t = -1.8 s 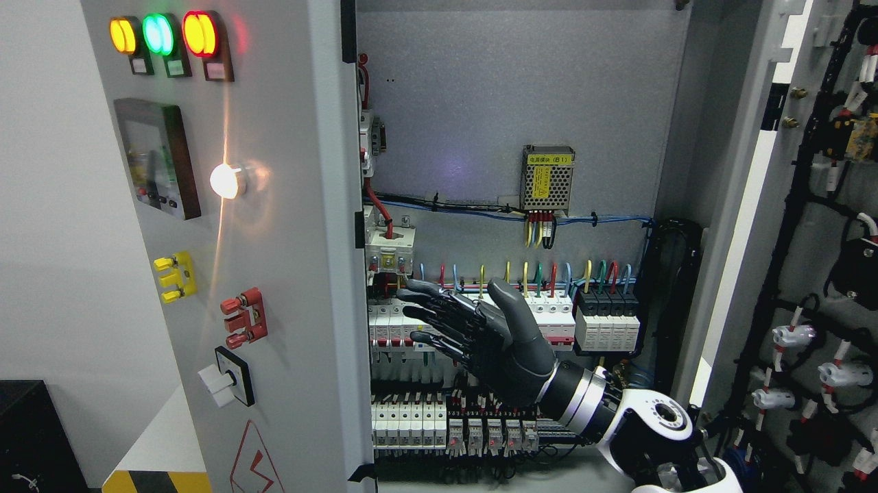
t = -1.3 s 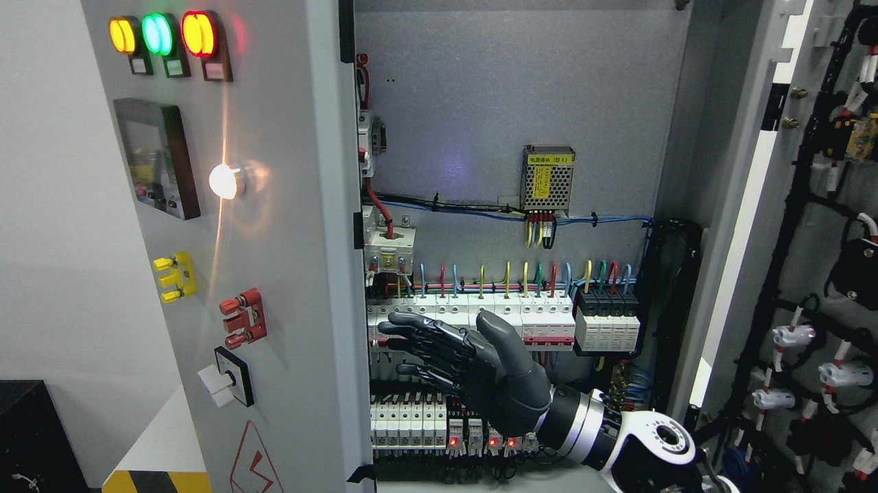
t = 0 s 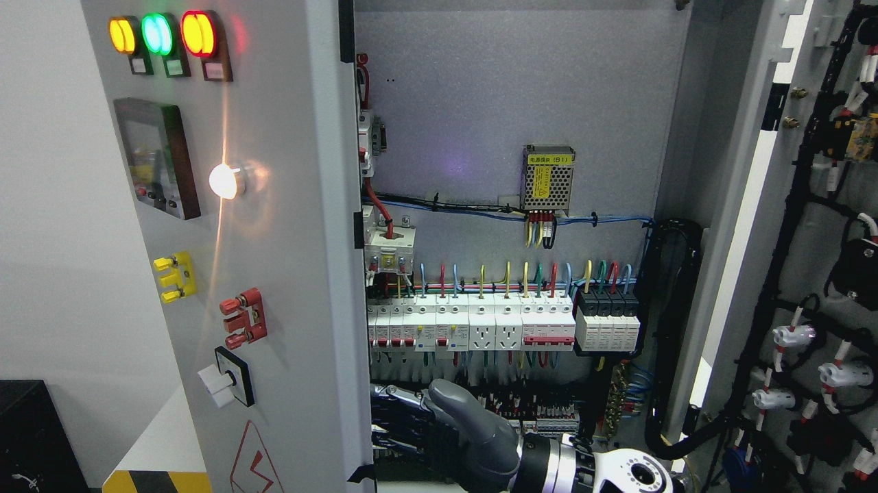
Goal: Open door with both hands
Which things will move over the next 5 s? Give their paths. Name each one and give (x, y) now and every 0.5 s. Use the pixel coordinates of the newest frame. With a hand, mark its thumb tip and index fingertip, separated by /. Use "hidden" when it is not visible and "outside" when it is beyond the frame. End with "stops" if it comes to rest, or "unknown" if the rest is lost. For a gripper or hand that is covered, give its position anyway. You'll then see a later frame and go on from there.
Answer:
grey cabinet door with indicator lights and meter: (244, 236) (244, 236) (231, 236) (216, 236) (196, 237) (176, 238) (146, 240) (114, 243) (95, 244) (83, 249) (77, 255)
right robot hand: (431, 385)/(357, 388) (416, 409)/(348, 414) (395, 430)/(333, 432) (374, 448)/(314, 449) (351, 461)/(289, 463) (329, 474)/(264, 478) outside outside outside outside outside

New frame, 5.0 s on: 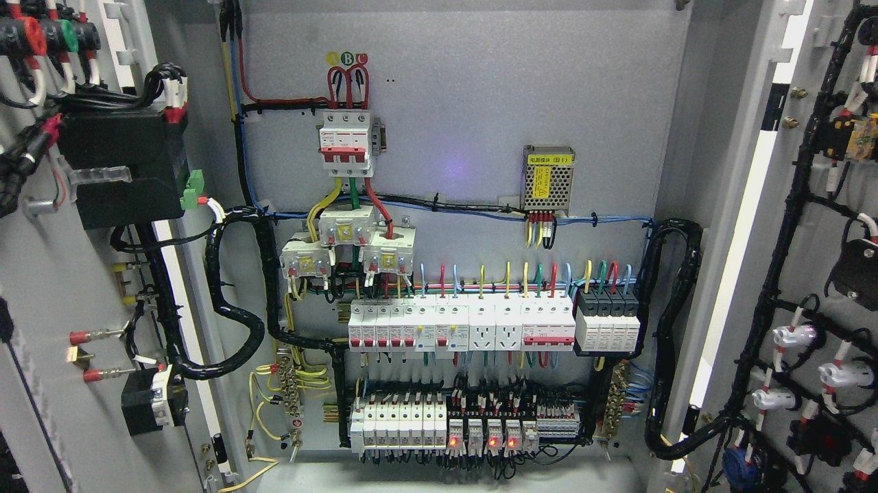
right robot hand: outside outside (299, 481)/(209, 485) (362, 475)/(275, 466) (449, 460)/(378, 437) (504, 443)/(464, 420) (564, 436)/(539, 420) (636, 437)/(617, 421) (714, 433)/(699, 419) (767, 411)/(744, 422) (787, 397)/(776, 415)

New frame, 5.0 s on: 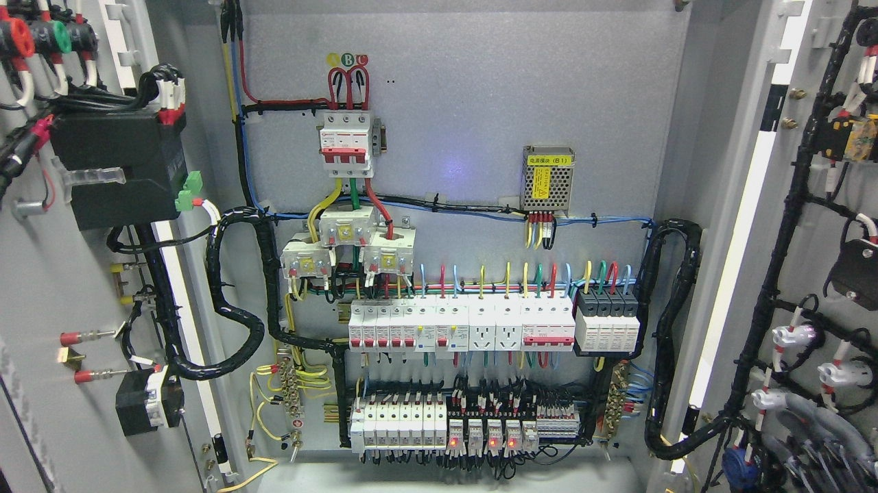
grey cabinet door with indicator lights and meter: (74, 257) (74, 257) (74, 257) (71, 260) (70, 262) (69, 265) (68, 267) (66, 269) stops
left robot hand: outside outside outside outside outside (93, 492)/(129, 477) (53, 489)/(91, 470) (13, 481)/(36, 461) outside outside outside
right robot hand: (787, 397)/(777, 415) (797, 398)/(789, 416) (805, 414)/(794, 422) (826, 412)/(812, 427) outside outside outside outside outside outside outside

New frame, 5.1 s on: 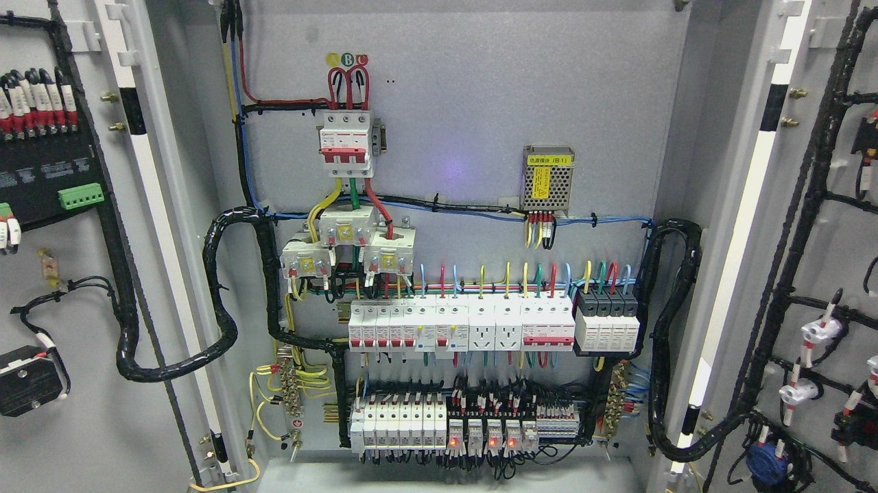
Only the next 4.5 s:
left robot hand: outside outside outside outside (0, 456)/(8, 474) (3, 470)/(25, 466) outside outside outside outside

